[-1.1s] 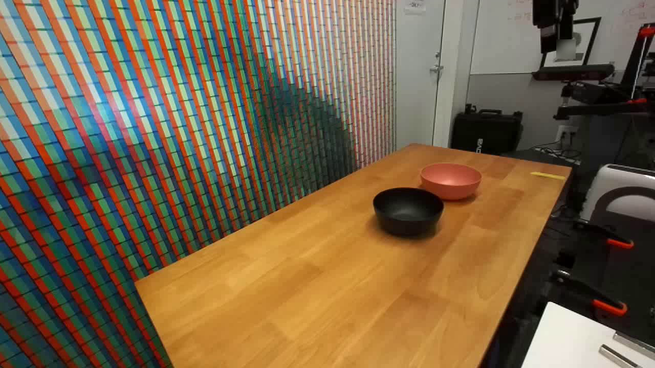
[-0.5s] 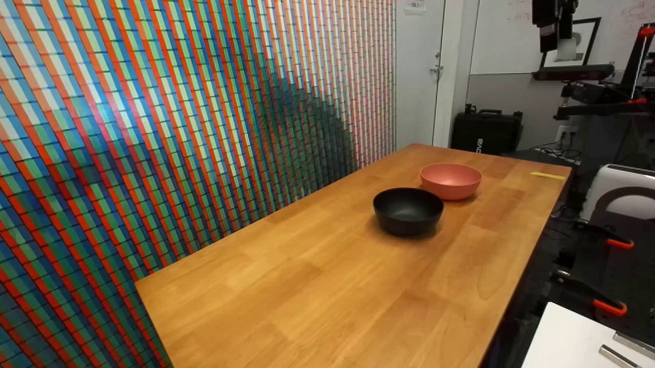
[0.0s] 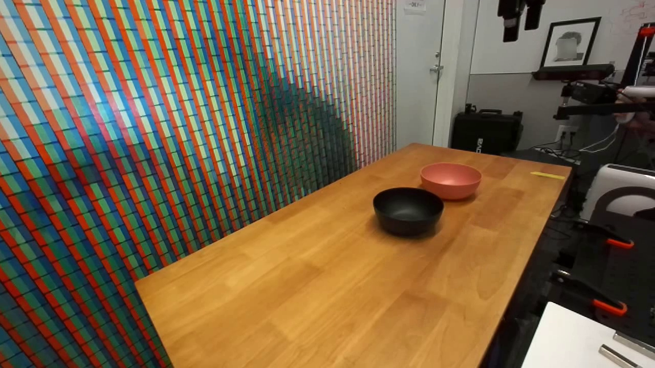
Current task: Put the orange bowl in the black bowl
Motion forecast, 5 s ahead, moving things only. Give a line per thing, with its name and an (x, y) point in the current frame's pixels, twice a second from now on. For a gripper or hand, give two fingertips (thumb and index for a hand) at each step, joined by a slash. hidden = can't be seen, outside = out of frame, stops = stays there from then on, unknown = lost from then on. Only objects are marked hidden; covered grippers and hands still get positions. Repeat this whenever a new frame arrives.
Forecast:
orange bowl: (450, 181) (450, 181) (450, 181) (451, 181) (451, 182) (452, 182) (459, 173) (451, 152) (433, 139) (419, 151) (408, 167)
operator's hand: (615, 98)/(608, 101) (594, 145)/(583, 147) (580, 181)/(569, 184) (581, 193)/(570, 196) (585, 202)/(573, 204) (586, 203)/(575, 206) (587, 183)/(575, 187) (595, 153)/(582, 155) (601, 143)/(588, 142) (597, 164)/(583, 163) (593, 179)/(578, 177)
gripper: (531, 29)/(511, 41) (478, 58)/(453, 70) (454, 119)/(428, 131) (447, 159)/(423, 174) (451, 175)/(428, 192) (446, 184)/(435, 194) (438, 182)/(437, 183) (429, 167)/(428, 168) (403, 125)/(401, 125) (394, 146)/(393, 146) (385, 175)/(384, 176)

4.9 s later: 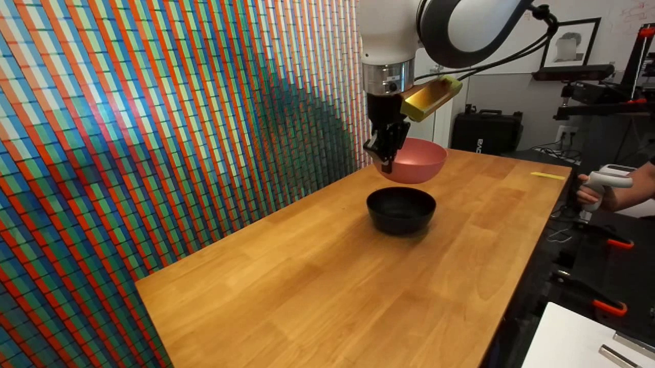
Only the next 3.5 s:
orange bowl: (409, 160) (403, 186) (399, 203) stops
operator's hand: (594, 180)/(579, 178) (590, 177)/(575, 175) (595, 173)/(581, 170) (619, 159)/(604, 157) (635, 126)/(622, 125) (644, 117)/(634, 118) stops
gripper: (388, 170)/(387, 171) (376, 184)/(375, 185) (378, 176)/(366, 187) (408, 162)/(388, 183) (449, 124)/(430, 144) (477, 80)/(456, 94) (501, 62)/(480, 73) (505, 61)/(484, 70)

